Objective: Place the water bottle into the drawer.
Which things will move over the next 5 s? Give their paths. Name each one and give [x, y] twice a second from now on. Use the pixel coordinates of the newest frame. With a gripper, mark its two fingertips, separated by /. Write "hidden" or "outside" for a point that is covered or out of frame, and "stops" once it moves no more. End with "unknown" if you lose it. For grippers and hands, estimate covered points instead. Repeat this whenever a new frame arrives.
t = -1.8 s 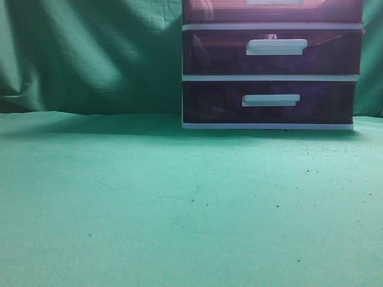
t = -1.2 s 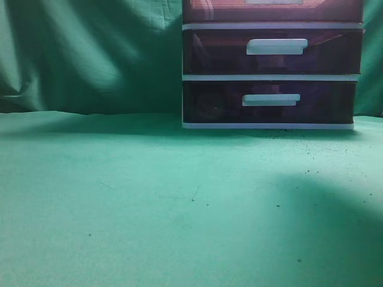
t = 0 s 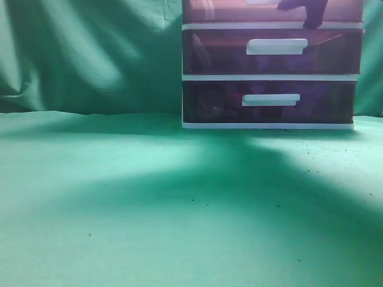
clear water bottle: hidden hidden hidden hidden hidden hidden hidden hidden [220, 4] [246, 4] [281, 6]
black robot gripper: [278, 8]/[309, 27] [282, 1]/[315, 19] [293, 0]/[326, 5] [304, 0]/[339, 10] [314, 0]/[350, 8] [323, 0]/[360, 7] [323, 0]/[360, 7] [323, 0]/[361, 10] [323, 0]/[361, 12] stops

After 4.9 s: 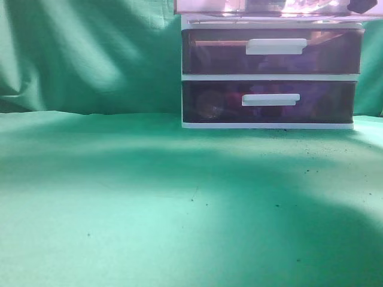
translucent purple drawer with white handle: [279, 8] [279, 8] [278, 7] [274, 9] [271, 10] stops
clear water bottle: [281, 5] [279, 6] [273, 6] [263, 8] [256, 12] stops
black robot gripper: [321, 0]/[358, 12] [317, 0]/[353, 11] [304, 0]/[339, 8] [285, 0]/[319, 15] [278, 0]/[313, 20] [269, 0]/[302, 15] [260, 0]/[289, 8] outside [258, 1]/[284, 0] outside outside

